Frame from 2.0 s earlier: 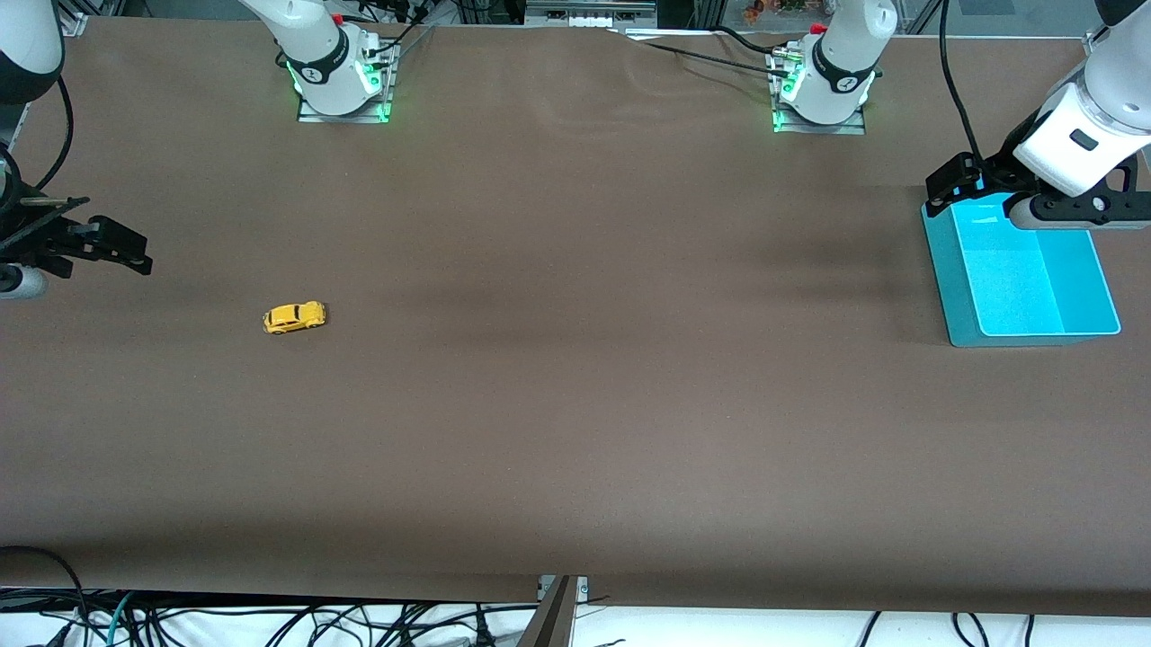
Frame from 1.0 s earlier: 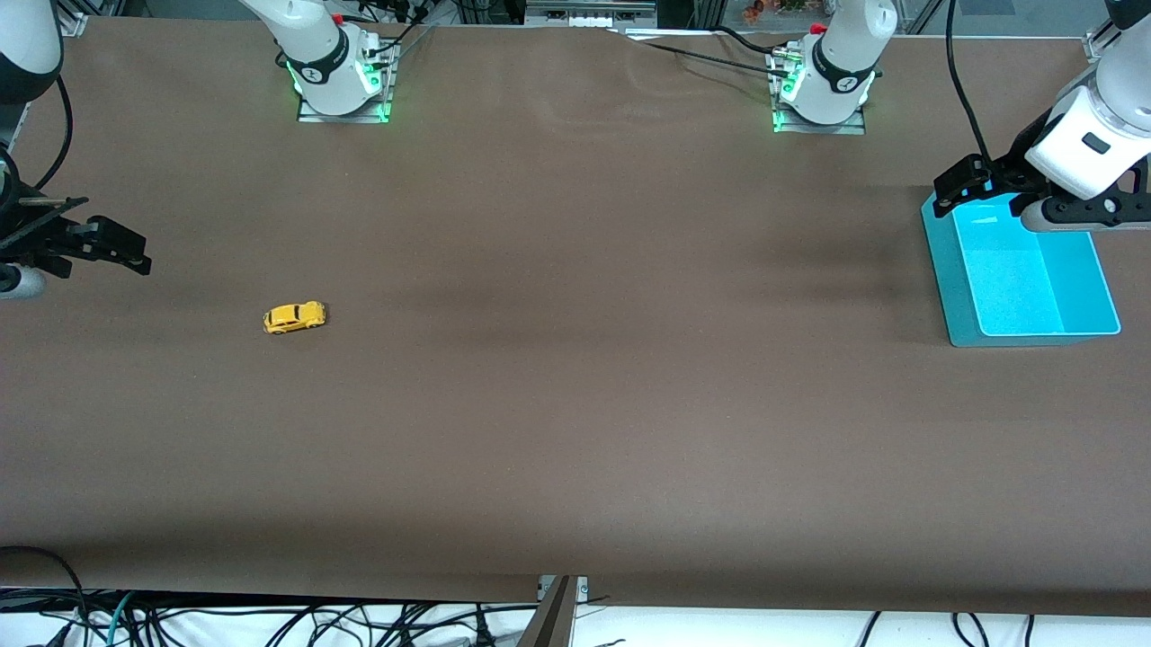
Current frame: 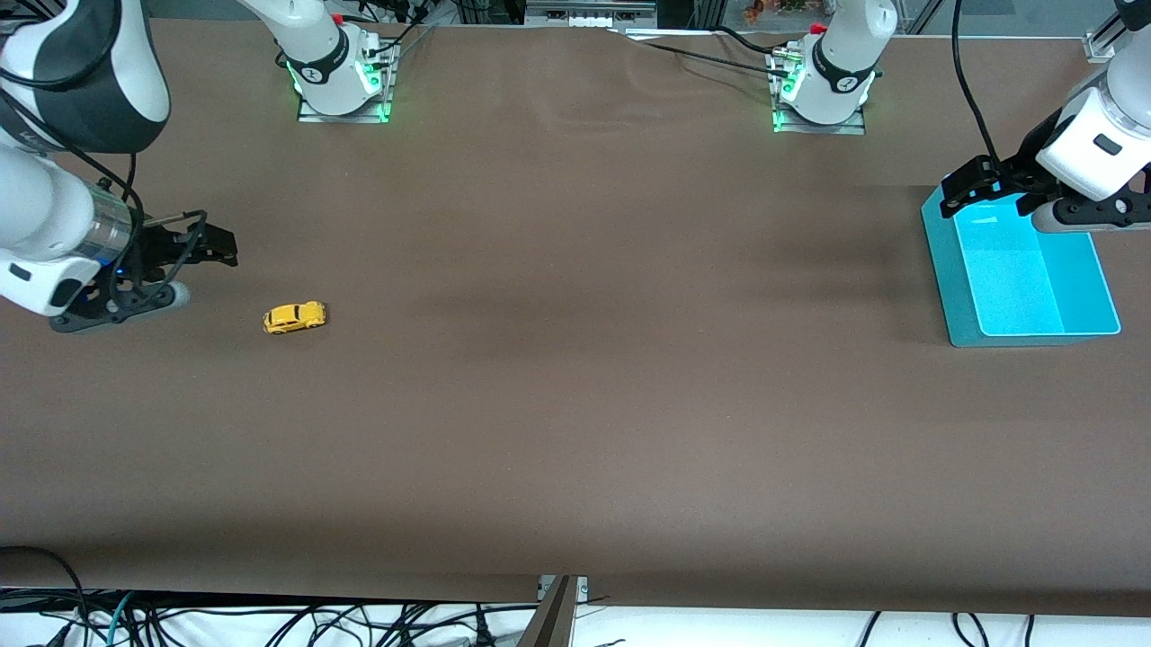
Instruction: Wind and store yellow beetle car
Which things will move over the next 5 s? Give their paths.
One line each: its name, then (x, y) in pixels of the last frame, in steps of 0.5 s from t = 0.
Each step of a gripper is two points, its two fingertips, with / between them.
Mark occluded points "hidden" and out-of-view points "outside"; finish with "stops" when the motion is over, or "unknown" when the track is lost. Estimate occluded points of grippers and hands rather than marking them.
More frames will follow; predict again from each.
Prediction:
yellow beetle toy car: (295, 316) (295, 316) (295, 316) (295, 316) (295, 316) (295, 316) (295, 317) (295, 320) (293, 319) (285, 315) (223, 310)
robot's right gripper: (165, 277)/(230, 259) (194, 304)/(239, 261) (227, 322)/(256, 275) (240, 317)/(262, 272) (255, 328)/(269, 285) (267, 335)/(275, 292) (278, 339)/(283, 298) (281, 330)/(284, 311) (281, 324)/(285, 306) (274, 321)/(279, 303) (206, 318)/(213, 301)

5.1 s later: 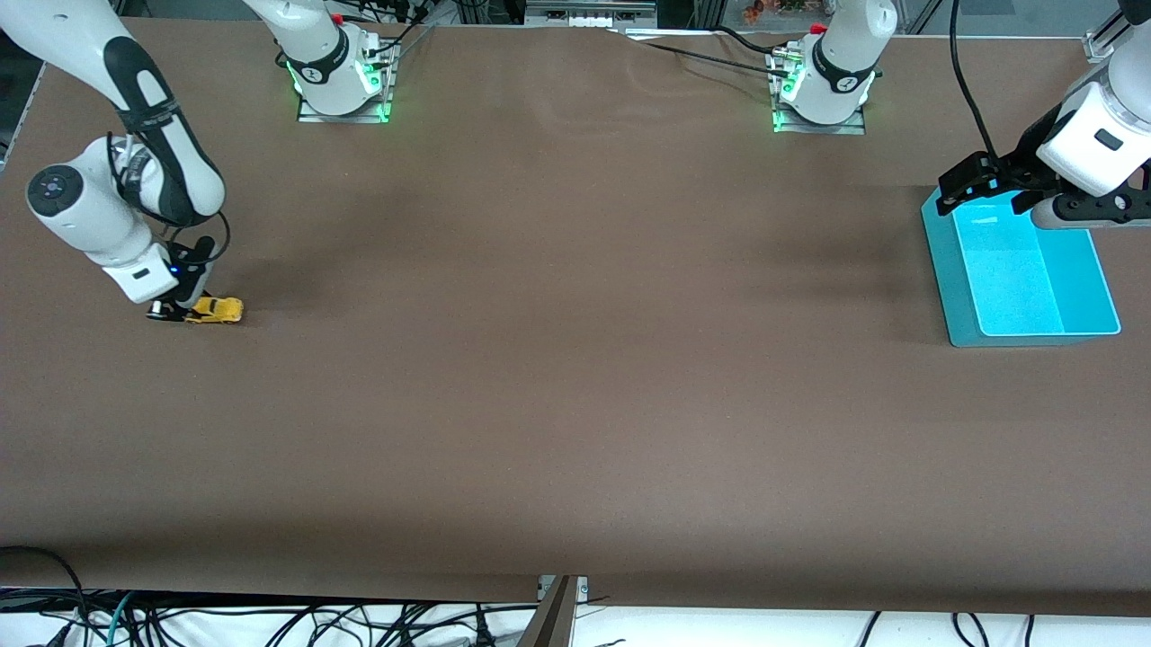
yellow beetle toy car: (212, 309) (191, 304) (256, 307) (423, 314) (622, 322) (752, 326) (828, 327) stops
robot's left gripper: (942, 207)/(1011, 206) (945, 207)/(1013, 205) (944, 206)/(1012, 204) (943, 206)/(1011, 204) (942, 206)/(1010, 204) (941, 207)/(1008, 205) (933, 213)/(999, 211) (909, 256)/(969, 253) (884, 287)/(937, 287) (845, 305)/(893, 317) (845, 298)/(878, 335)
robot's right gripper: (197, 316)/(205, 298) (174, 309)/(183, 292) (150, 332)/(169, 289) (118, 339)/(142, 293) (77, 356)/(109, 306) (58, 360)/(115, 314) (119, 337)/(183, 314) (161, 317)/(224, 304) (99, 312)/(171, 302) (63, 285)/(138, 279) (75, 269)/(147, 270)

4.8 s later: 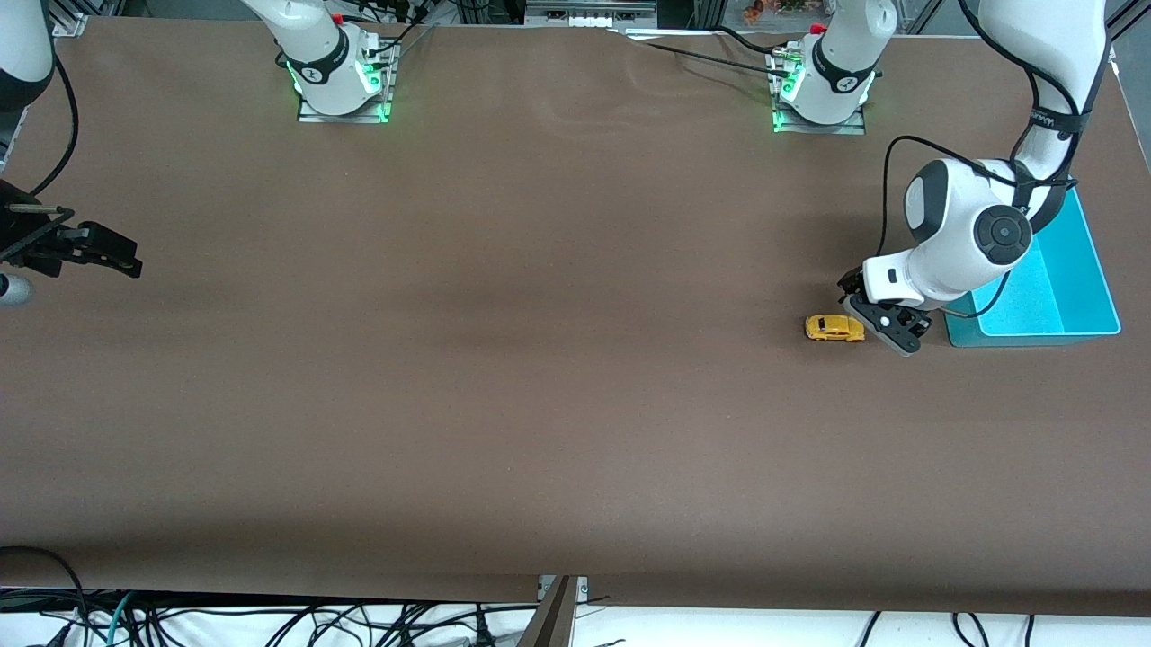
yellow beetle toy car: (834, 327) (834, 327) (832, 326) (848, 318) (934, 270) (979, 236) (1008, 209) (987, 223) stops
robot's left gripper: (844, 300)/(883, 332) (835, 300)/(857, 341) (830, 308)/(844, 337) (844, 314)/(853, 335) (946, 249)/(957, 272) (996, 208)/(1002, 231) (1015, 198)/(1019, 220) (994, 214)/(997, 235) (978, 205)/(982, 242) (1019, 192)/(1027, 238) (1043, 213)/(1072, 260)
robot's right gripper: (63, 270)/(136, 271) (81, 269)/(153, 270) stops

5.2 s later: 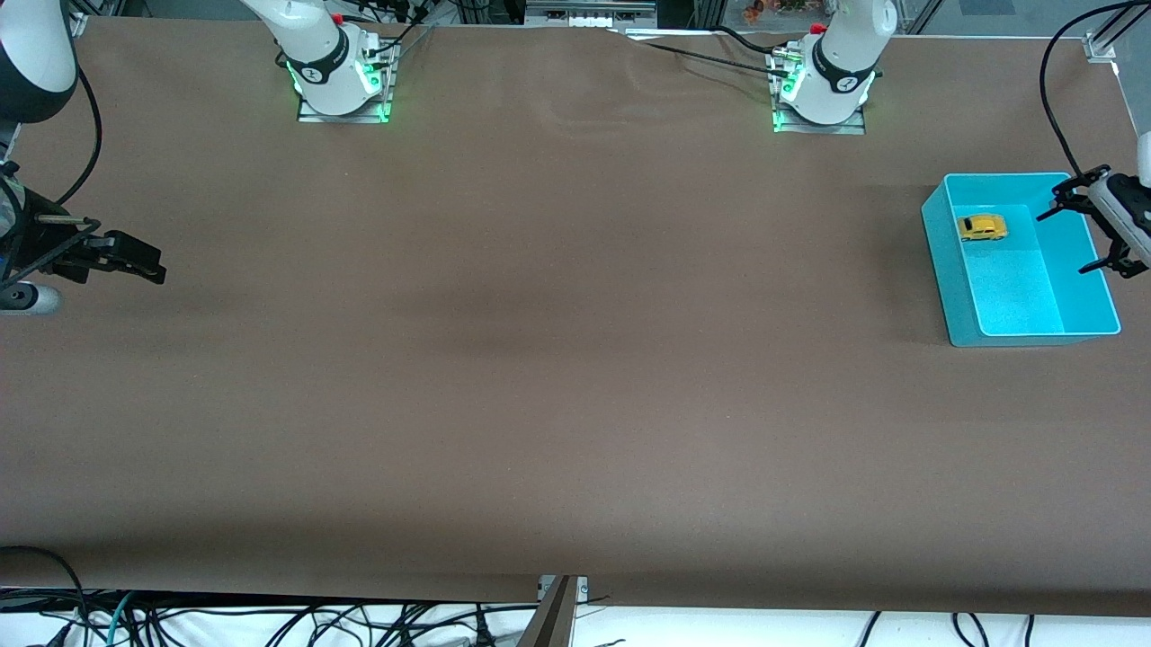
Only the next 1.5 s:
robot's left gripper: (1042, 221)/(1082, 267) (975, 240)/(1033, 271) (928, 231)/(996, 237) (935, 231)/(1001, 236)

